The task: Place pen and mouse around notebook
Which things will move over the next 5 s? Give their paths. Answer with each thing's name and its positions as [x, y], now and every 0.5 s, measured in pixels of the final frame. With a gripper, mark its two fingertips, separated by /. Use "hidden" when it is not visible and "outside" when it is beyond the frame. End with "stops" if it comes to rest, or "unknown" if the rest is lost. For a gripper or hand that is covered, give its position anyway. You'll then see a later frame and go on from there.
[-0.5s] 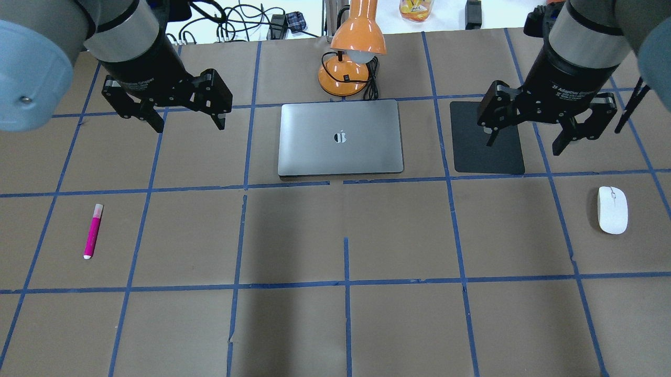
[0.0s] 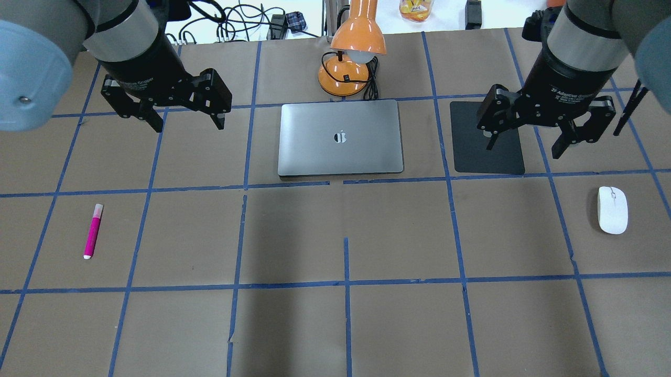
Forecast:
pink marker pen: [93, 231] [93, 231] [93, 231] [93, 231] [93, 231] [94, 231] [95, 231] [99, 233] [144, 230] [217, 225] [297, 218]
robot's left gripper: [164, 128]/[220, 125] [164, 128]/[220, 125] [115, 130]/[168, 129] [45, 162]/[90, 164] [66, 198]/[103, 201] [80, 214]/[114, 216] [95, 220]/[109, 220] [100, 220]/[107, 220] [134, 223]/[141, 221] [210, 215]/[216, 211] [287, 213]/[292, 207]
robot's right gripper: [490, 146]/[550, 154] [515, 140]/[574, 150] [564, 139]/[613, 149] [588, 164]/[632, 177] [596, 177]/[637, 190] [590, 187]/[631, 201] [595, 198]/[637, 210] [594, 200]/[636, 213] [593, 203]/[633, 215] [594, 209]/[623, 218] [595, 207]/[622, 215]

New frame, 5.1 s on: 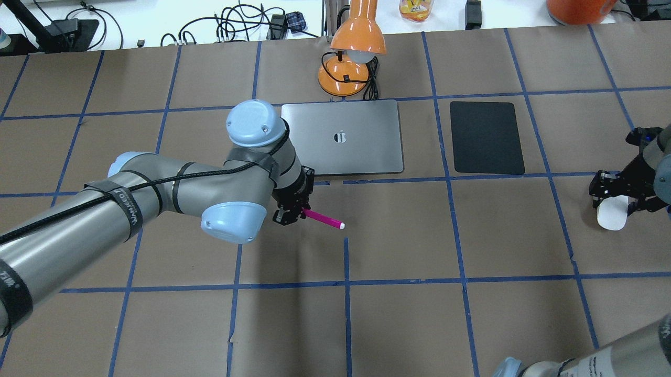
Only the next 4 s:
pink marker pen: [319, 217] [337, 227] [343, 231] stops
white computer mouse: [613, 208] [592, 174] [555, 145] [514, 125] [496, 123] [488, 125] stops
robot's left gripper: [303, 215]/[306, 209] [329, 227]/[332, 221] [328, 229]/[333, 214] [300, 204]/[329, 178] [236, 177]/[283, 167] [184, 157]/[231, 154] [175, 130]/[227, 124] stops
robot's right gripper: [595, 205]/[623, 213] [578, 174]/[606, 179] [538, 143]/[565, 144] [495, 124]/[520, 123] [482, 125]/[506, 124] [473, 127]/[497, 126] [476, 118]/[512, 116] [495, 107]/[539, 104] [485, 116]/[537, 111]

